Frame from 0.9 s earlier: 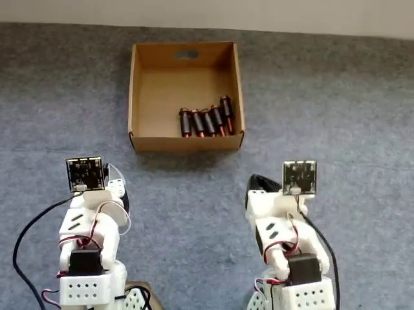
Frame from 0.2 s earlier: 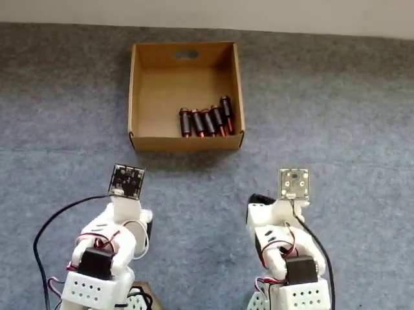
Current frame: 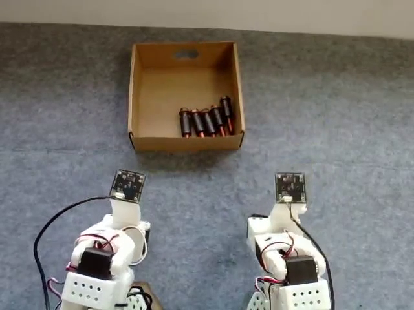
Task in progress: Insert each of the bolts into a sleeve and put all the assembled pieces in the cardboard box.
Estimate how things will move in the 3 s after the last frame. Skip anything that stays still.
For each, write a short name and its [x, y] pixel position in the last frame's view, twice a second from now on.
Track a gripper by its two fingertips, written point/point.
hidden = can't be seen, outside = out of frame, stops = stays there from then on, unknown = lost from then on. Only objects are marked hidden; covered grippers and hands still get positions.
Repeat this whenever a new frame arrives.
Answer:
left gripper: [126, 238]/[120, 236] [112, 236]/[106, 236] stops

